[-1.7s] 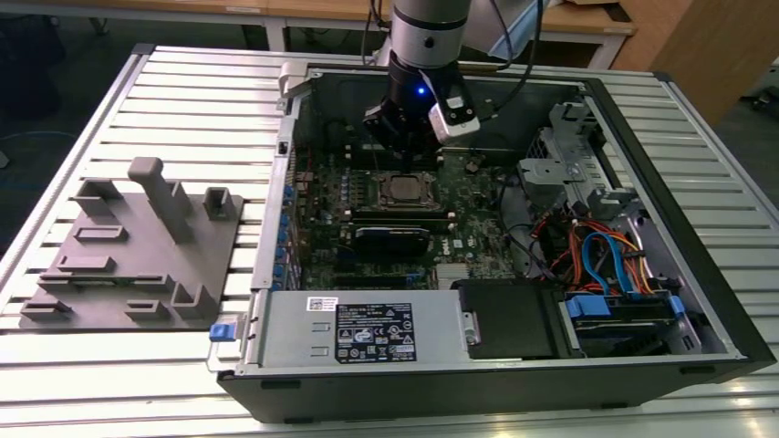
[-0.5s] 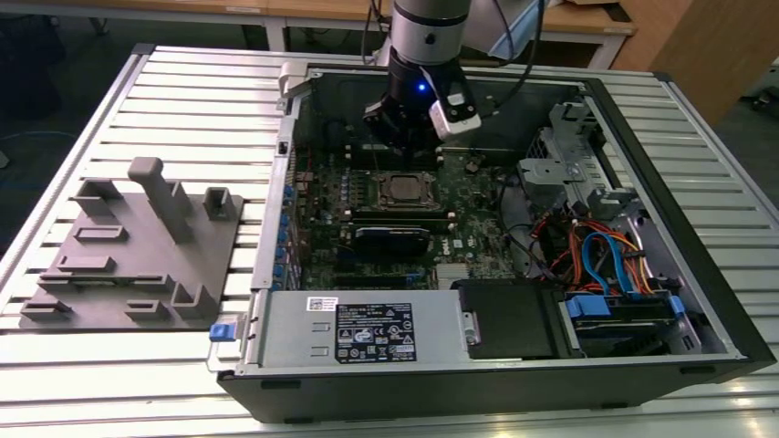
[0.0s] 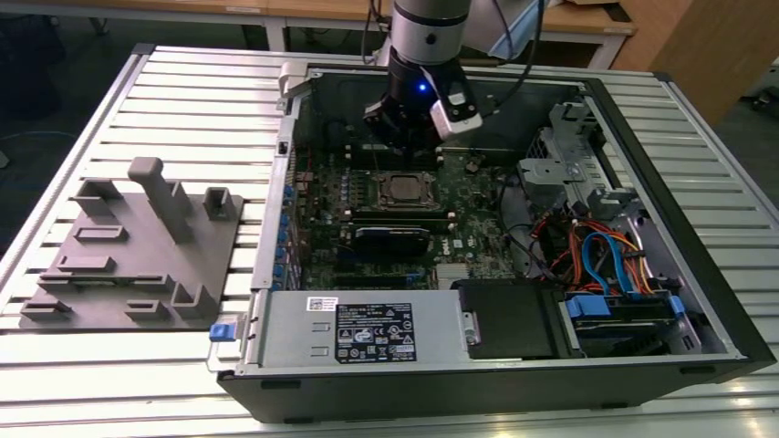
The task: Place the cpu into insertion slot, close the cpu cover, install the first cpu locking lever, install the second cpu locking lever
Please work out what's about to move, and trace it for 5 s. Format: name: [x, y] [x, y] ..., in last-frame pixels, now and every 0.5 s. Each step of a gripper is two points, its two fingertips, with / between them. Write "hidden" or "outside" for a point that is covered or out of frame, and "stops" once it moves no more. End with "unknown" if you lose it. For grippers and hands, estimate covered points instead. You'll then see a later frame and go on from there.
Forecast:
gripper: [402, 185]/[402, 185] [402, 184]/[402, 184] [402, 184]/[402, 184] [402, 184]/[402, 184] [400, 184]/[400, 184] [389, 184]/[389, 184] [382, 184]/[382, 184] [381, 184]/[381, 184] [381, 184]/[381, 184] [381, 184]/[381, 184] [375, 184]/[375, 184]

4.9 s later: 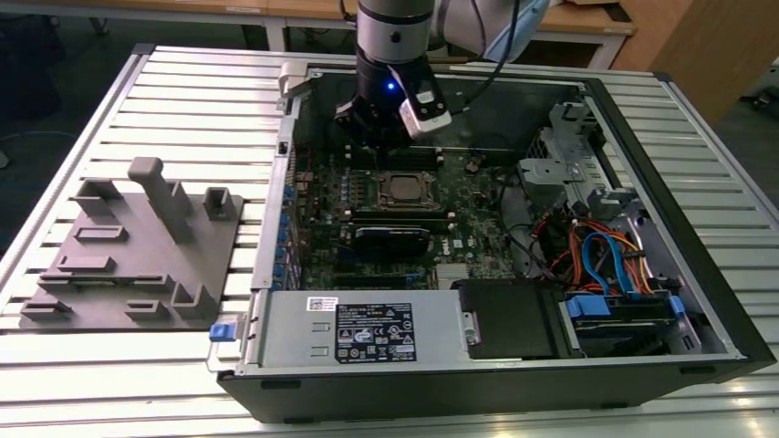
gripper: [376, 184]/[376, 184] [368, 184]/[368, 184] [367, 184]/[367, 184] [367, 184]/[367, 184] [366, 184]/[366, 184] [365, 183]/[365, 183] [365, 183]/[365, 183] [365, 183]/[365, 183] [365, 181]/[365, 181] stops

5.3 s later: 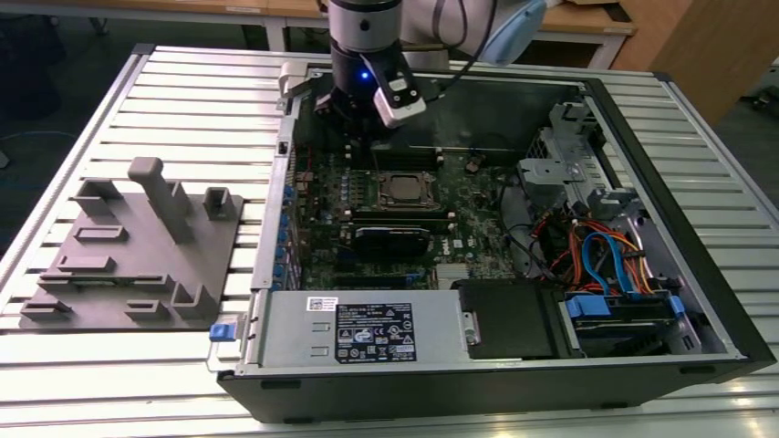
metal cpu locking lever: [375, 159] [375, 159] [375, 159] [375, 159] [376, 159] [376, 158] [378, 158] [386, 158] [400, 162] stops
gripper: [362, 176]/[362, 176] [361, 173]/[361, 173] [360, 170]/[360, 170] [361, 169]/[360, 169] [361, 167]/[361, 167] [364, 167]/[364, 167] [369, 167]/[369, 167] [374, 167]/[374, 167] stops

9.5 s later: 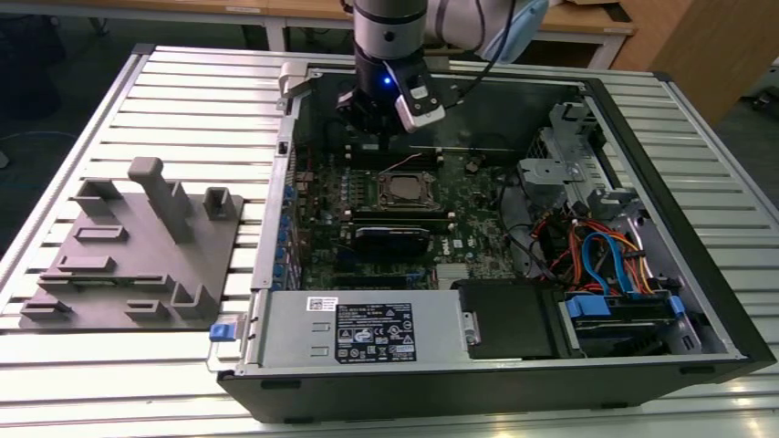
gripper: [381, 169]/[381, 169] [386, 171]/[386, 171] [389, 174]/[389, 174] [390, 178]/[390, 178] [391, 178]/[391, 178] [393, 178]/[393, 178] [395, 178]/[395, 178] [396, 179]/[396, 179] [399, 179]/[398, 179] stops

